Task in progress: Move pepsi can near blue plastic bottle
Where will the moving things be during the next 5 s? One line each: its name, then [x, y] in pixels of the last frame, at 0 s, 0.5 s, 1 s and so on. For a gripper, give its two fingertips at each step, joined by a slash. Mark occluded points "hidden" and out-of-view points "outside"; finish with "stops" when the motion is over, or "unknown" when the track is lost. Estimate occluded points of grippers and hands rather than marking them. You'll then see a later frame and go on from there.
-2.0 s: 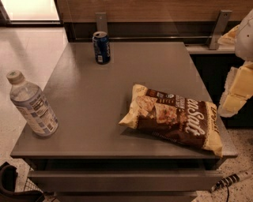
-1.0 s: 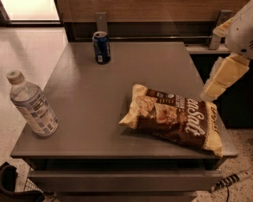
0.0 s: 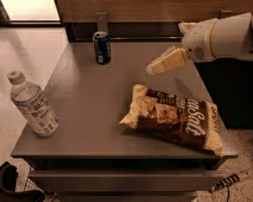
robot gripper: [149, 70]/[179, 25] [142, 65]/[175, 21] [136, 59]/[170, 18] [127, 56]/[162, 18] [114, 58]/[147, 26] [102, 57]/[133, 29] [94, 56]/[123, 30] [91, 54]/[117, 32] [90, 51]/[111, 34] [90, 48]/[103, 36] [88, 47]/[98, 38]

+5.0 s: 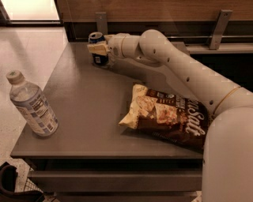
blue pepsi can: [98, 49] [98, 47] [100, 43] [98, 50] [95, 63] [90, 79] [85, 90] [79, 97] [71, 103] [73, 105] [72, 105]
robot gripper: [88, 47]/[98, 38] [88, 46]/[98, 36] [88, 42]/[99, 32] [86, 50]/[98, 37] [82, 63]/[95, 49] [77, 79]/[91, 64] [71, 91]/[87, 75] [64, 98]/[80, 82] [55, 104]/[73, 86] [56, 106]/[75, 89] [55, 107]/[74, 90]

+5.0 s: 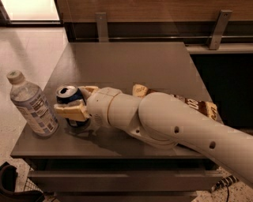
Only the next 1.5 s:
robot gripper: [55, 107]/[74, 90] [56, 105]/[76, 87] [53, 111]/[85, 81] [49, 119]/[92, 77]

